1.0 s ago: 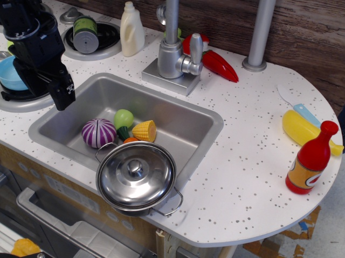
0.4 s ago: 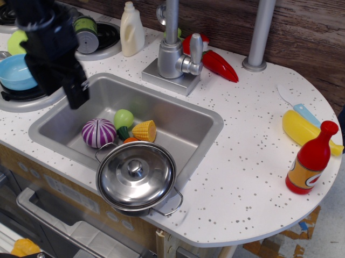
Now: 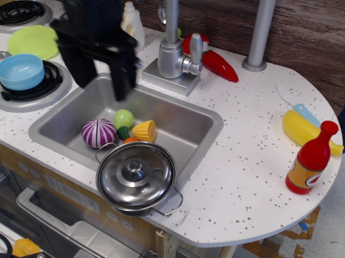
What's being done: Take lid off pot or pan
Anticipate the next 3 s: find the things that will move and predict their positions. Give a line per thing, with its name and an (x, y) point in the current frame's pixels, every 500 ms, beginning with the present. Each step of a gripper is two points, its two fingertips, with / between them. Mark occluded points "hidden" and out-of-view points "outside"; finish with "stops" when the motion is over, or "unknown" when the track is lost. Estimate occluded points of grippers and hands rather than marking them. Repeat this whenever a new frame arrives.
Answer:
steel lid with knob: (136, 174) (136, 174) (136, 174) (139, 177) (140, 185) (198, 142) (230, 150)
steel pot with handles: (137, 180) (137, 180) (137, 180) (140, 181) (141, 189) stops
black robot gripper: (85, 86)/(121, 99) (110, 142)/(147, 155) (119, 164)/(154, 177) (130, 169)/(146, 176) (135, 177)/(147, 183) (192, 133)/(209, 137) (223, 142)/(240, 146)

